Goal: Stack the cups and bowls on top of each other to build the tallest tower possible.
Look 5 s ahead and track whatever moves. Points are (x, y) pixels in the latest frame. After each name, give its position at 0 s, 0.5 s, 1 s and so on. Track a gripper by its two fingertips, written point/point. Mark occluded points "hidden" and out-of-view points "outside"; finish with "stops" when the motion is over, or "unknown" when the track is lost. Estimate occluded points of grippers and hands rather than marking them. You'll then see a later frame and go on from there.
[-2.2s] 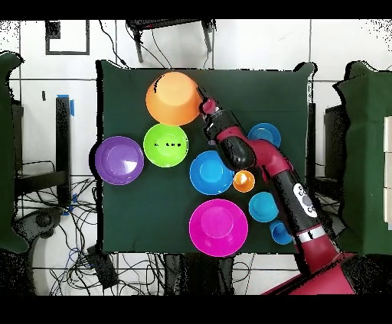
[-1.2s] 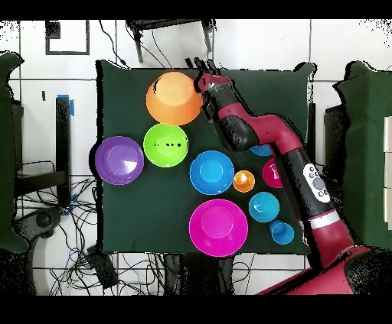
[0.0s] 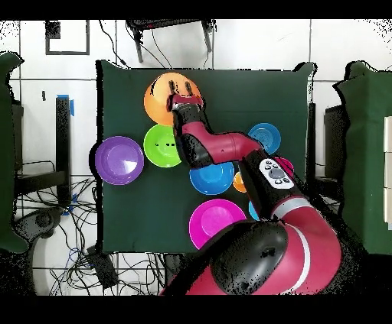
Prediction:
gripper: (174, 81)/(186, 82) (192, 83)/(204, 84) (196, 84)/(208, 86) (190, 92)/(203, 94) (188, 101)/(200, 103) (183, 108)/(195, 110) (177, 113)/(189, 114) (177, 118)/(189, 120) stops

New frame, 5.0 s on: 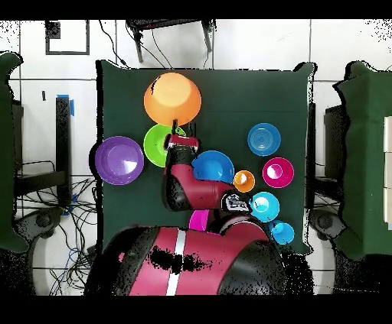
gripper: (178, 120)/(190, 122) (178, 116)/(189, 118) (181, 110)/(192, 112) (181, 107)/(193, 109) (175, 107)/(186, 109) (166, 104)/(177, 106) (158, 109)/(170, 110) (150, 123)/(162, 123) (140, 136)/(152, 136) (146, 147)/(158, 148) (183, 171)/(195, 172)

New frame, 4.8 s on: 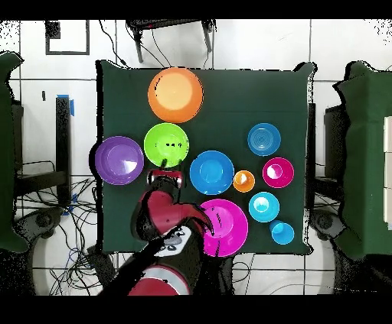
gripper: (167, 159)/(179, 160) (197, 190)/(208, 192) (191, 221)/(202, 222) (180, 242)/(191, 243) (182, 250)/(193, 252) (185, 247)/(196, 249) (186, 244)/(197, 246) (188, 241)/(199, 242) (188, 236)/(199, 237) (188, 234)/(199, 235) (187, 232)/(198, 233)

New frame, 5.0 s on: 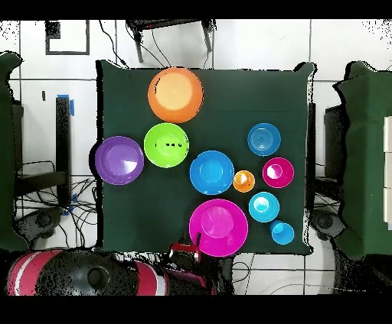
large magenta bowl: (219, 227) (219, 227) (219, 227) (219, 227) (217, 226) (216, 226) (214, 225) (214, 224) (215, 225) (212, 227) (215, 216)
gripper: (187, 232)/(198, 233) (186, 228)/(196, 229) (185, 224)/(196, 225) (184, 224)/(194, 225) (182, 226)/(192, 227) (180, 225)/(190, 225) (188, 223)/(188, 223) (189, 224)/(189, 224) (189, 224)/(189, 224) (185, 220)/(185, 220) (187, 207)/(187, 207)

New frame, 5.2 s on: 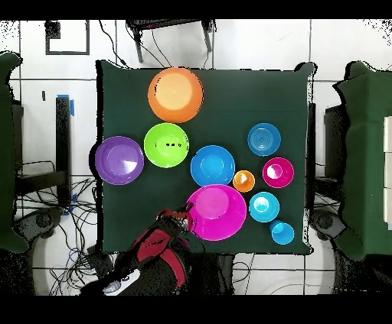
large magenta bowl: (216, 212) (218, 205) (214, 196) (210, 182) (201, 163) (185, 142) (172, 125) (178, 110) (173, 96) (161, 91) (158, 90)
gripper: (189, 203)/(189, 203) (191, 192)/(191, 192) (187, 183)/(187, 183) (184, 169)/(184, 169) (174, 150)/(174, 150) (153, 129)/(153, 129) (145, 115)/(145, 115) (154, 99)/(154, 99) (146, 88)/(146, 88) (133, 83)/(133, 83) (132, 84)/(132, 84)

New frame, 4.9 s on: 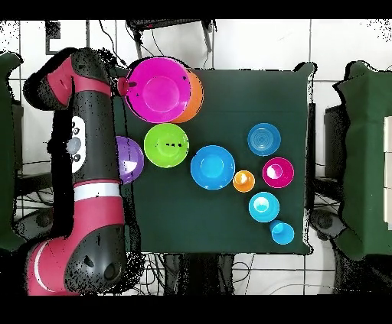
large magenta bowl: (158, 90) (159, 90) (160, 89) (166, 88) (173, 85) (172, 81) stops
gripper: (132, 83)/(132, 83) (132, 84)/(132, 84) (133, 82)/(133, 82) (140, 80)/(140, 80) (147, 76)/(147, 76) (145, 74)/(145, 74) stops

